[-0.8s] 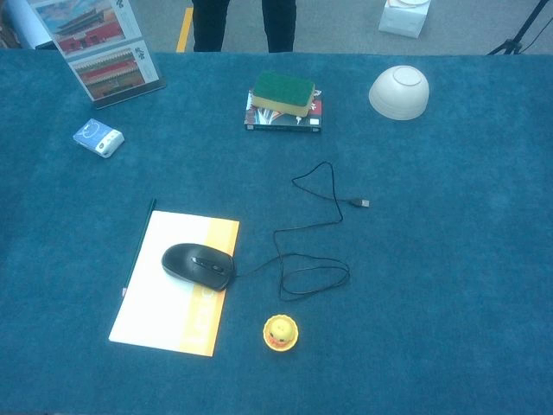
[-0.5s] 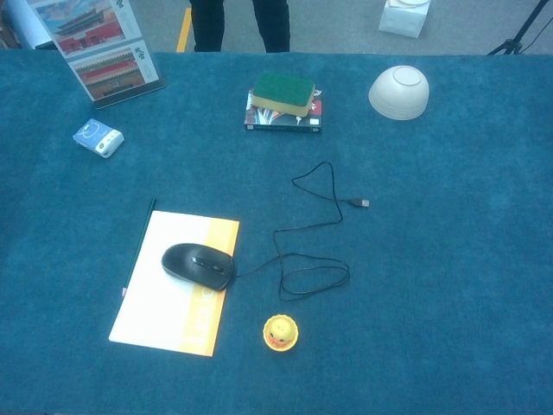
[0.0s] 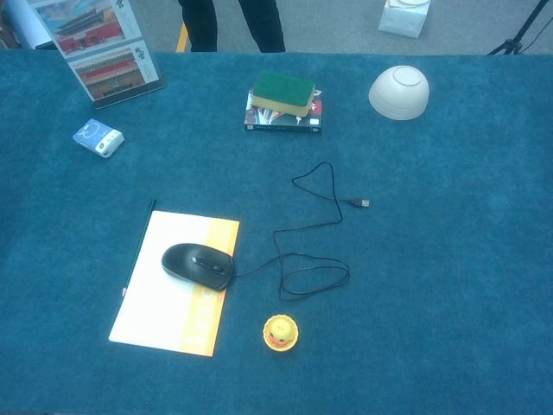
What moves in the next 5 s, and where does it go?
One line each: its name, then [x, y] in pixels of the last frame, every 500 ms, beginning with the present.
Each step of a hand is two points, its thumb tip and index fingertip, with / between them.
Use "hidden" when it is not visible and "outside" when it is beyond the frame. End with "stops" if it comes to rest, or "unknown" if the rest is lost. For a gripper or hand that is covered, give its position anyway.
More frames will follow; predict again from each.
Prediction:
right robot hand: outside [508, 152]/[500, 84] [459, 157]/[450, 99] [412, 164]/[404, 116] [384, 182]/[374, 141] [377, 199]/[369, 164] [370, 210]/[363, 181] [361, 213]/[356, 188] [357, 211]/[354, 193] [357, 211]/[355, 195] [357, 207]/[355, 196]

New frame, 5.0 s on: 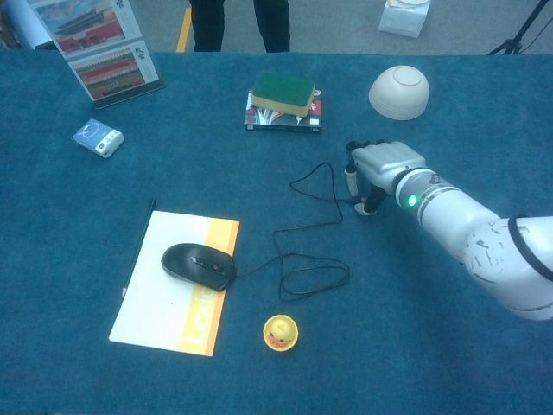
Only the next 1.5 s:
USB plug of black mouse cable: [358, 201] [357, 185] [347, 154] [332, 121]
right robot hand: [357, 207]/[355, 196] [355, 191]/[353, 180] [344, 162]/[342, 149] [331, 131]/[326, 114]

